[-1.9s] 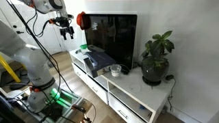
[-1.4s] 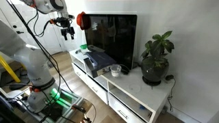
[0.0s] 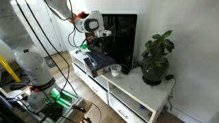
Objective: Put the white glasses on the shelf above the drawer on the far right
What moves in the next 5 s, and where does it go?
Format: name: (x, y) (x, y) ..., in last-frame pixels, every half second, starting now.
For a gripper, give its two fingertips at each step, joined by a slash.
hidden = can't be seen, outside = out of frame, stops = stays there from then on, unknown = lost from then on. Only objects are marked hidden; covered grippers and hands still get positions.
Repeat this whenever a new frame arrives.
white glasses: (116, 70) (116, 70) (116, 70) (116, 70) (116, 70) (116, 70) (116, 70) (116, 70) (117, 70) (118, 69) (119, 65)
gripper: (107, 56)/(104, 53) (109, 61)/(107, 58) (116, 68)/(114, 64) (116, 68)/(116, 66) (117, 70)/(117, 67) (118, 70)/(117, 68) (118, 71)/(117, 69) (118, 71)/(118, 70) (118, 71)/(118, 71) (119, 69)/(119, 69) (119, 62)/(119, 62)

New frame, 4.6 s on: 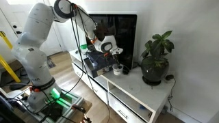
white glasses: (118, 68) (119, 65) (119, 64) (112, 74) (108, 81) (105, 85) (105, 88) (105, 95) (108, 101) (111, 106) (115, 104)
gripper: (119, 68)/(119, 67) (119, 62)/(119, 62) (120, 62)/(120, 62) (113, 72)/(114, 72) (106, 85)/(106, 84) (106, 84)/(106, 84) (106, 85)/(106, 84) (104, 99)/(104, 99) (106, 107)/(107, 106) (112, 107)/(113, 106) (117, 103)/(117, 102)

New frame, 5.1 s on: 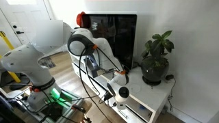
white glasses: (115, 104) hidden hidden hidden hidden (124, 99) stops
gripper: (117, 103)/(117, 102) (119, 101)/(120, 100) (122, 100)/(122, 100) (123, 100)/(124, 100) (123, 101)/(124, 100) (120, 106)/(123, 100) (117, 109)/(122, 102) (115, 110)/(119, 102) (112, 110)/(116, 101) (111, 111)/(115, 101) (112, 109)/(116, 100)

